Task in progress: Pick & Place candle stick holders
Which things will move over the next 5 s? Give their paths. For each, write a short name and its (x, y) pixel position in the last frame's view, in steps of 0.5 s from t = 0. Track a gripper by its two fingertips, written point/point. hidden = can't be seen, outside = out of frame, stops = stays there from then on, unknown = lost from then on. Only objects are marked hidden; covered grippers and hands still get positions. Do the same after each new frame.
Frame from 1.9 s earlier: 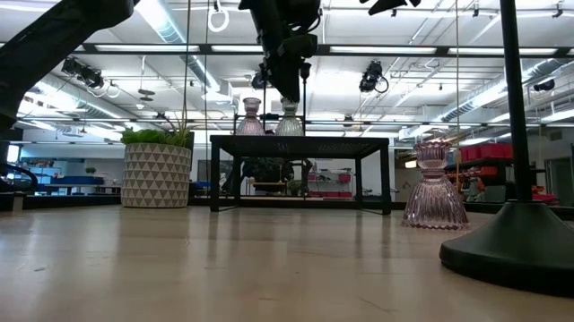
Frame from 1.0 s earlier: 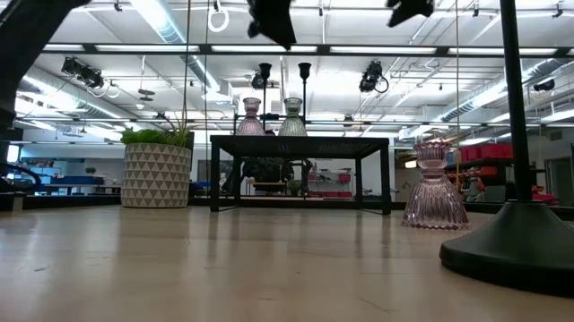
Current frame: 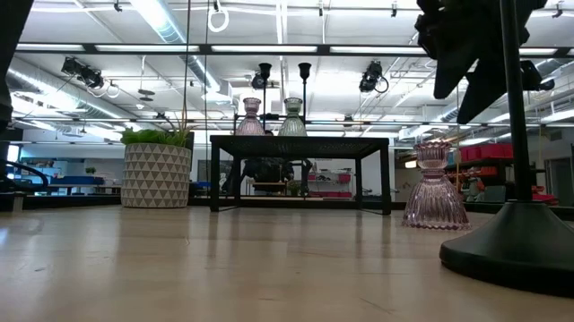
pink ribbed glass candle holder: (435, 188) (435, 188) (440, 188) (405, 115) (369, 42) (343, 86) (344, 111) (344, 115) stops
robot's right gripper: (442, 103)/(463, 123) (440, 136)/(461, 148) (439, 158)/(450, 162) (425, 99)/(426, 100) (378, 11)/(379, 12) (350, 69)/(350, 70) (347, 97)/(348, 97) (349, 98)/(352, 100) (350, 99)/(352, 101) (346, 98)/(354, 103) (348, 92)/(356, 98)

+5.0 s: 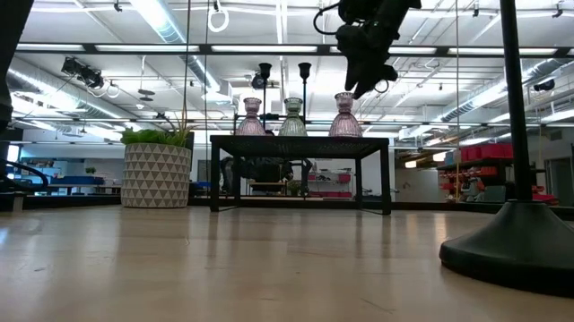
robot's right gripper: (348, 92)/(356, 98) (354, 91)/(361, 97) (353, 89)/(360, 95) (348, 89)/(355, 94) (347, 97)/(355, 101) (346, 94)/(353, 98) (375, 45)/(380, 56) outside outside outside outside/(476, 25)

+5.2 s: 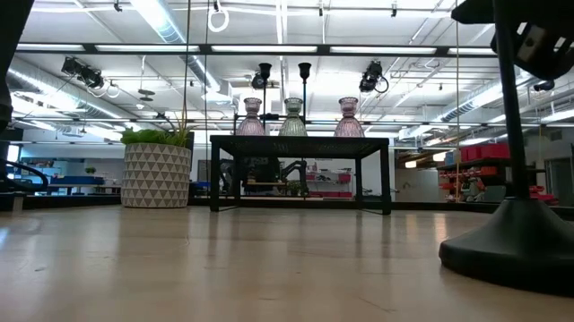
tall black metal candlestick: (517, 155) (475, 105) (434, 55) (397, 21) (375, 48) (354, 76) (339, 95) (336, 101) stops
robot's right gripper: outside/(468, 28) (438, 28)/(438, 30) outside outside (360, 27)/(360, 27) (342, 67)/(342, 67) (333, 81)/(333, 81) (331, 88)/(331, 88) (331, 95)/(331, 95) (329, 95)/(332, 97) (329, 89)/(335, 96)

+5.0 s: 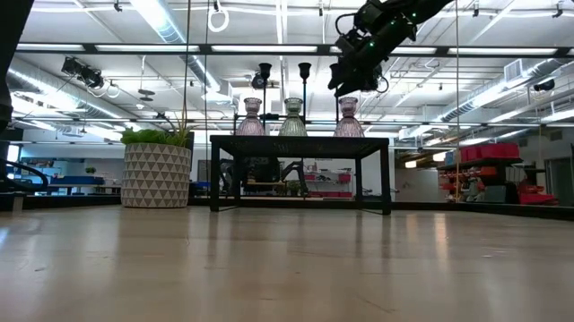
robot's left gripper: outside outside outside (212, 31)/(211, 25) (173, 139)/(174, 134) (187, 131)/(187, 127) (171, 135)/(164, 125) (173, 136)/(168, 127) (174, 102)/(167, 91) (145, 9)/outside outside
robot's right gripper: (329, 89)/(335, 96) (344, 53)/(351, 64) outside outside/(385, 1) (408, 90)/(404, 115) (409, 123)/(406, 139) (421, 101)/(413, 118) (460, 131)/(441, 153) (462, 100)/(441, 126) outside/(453, 30) outside

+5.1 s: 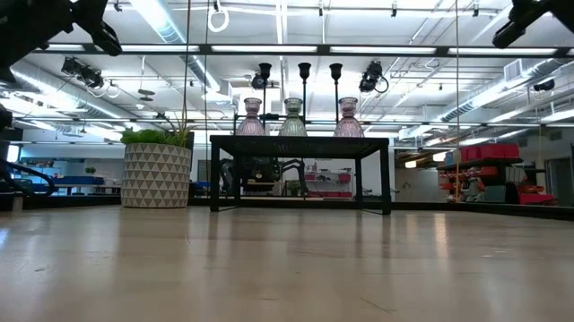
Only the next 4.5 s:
robot's left gripper: outside outside outside (105, 44)/(83, 31) (106, 41)/(84, 27) stops

